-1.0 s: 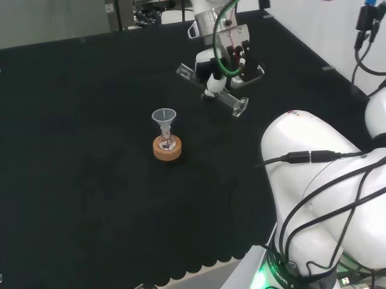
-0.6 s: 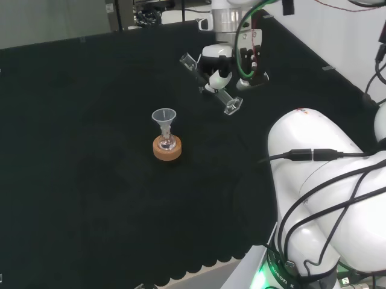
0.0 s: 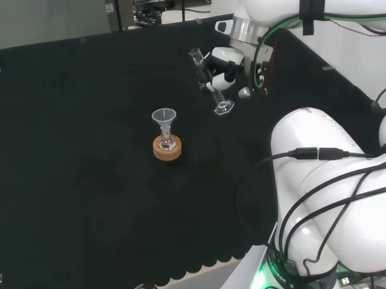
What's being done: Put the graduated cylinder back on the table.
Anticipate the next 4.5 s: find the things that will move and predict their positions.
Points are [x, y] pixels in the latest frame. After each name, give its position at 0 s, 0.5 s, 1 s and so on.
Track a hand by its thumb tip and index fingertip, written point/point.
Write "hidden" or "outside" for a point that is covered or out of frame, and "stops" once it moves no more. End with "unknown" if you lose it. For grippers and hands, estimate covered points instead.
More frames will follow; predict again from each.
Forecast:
clear graduated cylinder: [210, 82] [213, 84] [215, 85] [216, 87] [215, 89] stops
white and black robot hand: [202, 85]/[202, 73] [204, 87]/[204, 76] [206, 87]/[207, 78] [207, 89]/[209, 81] [206, 91]/[207, 83] [206, 94]/[203, 84] [205, 93]/[203, 82] [206, 84]/[206, 69] [210, 74]/[212, 54] [213, 55]/[215, 29]

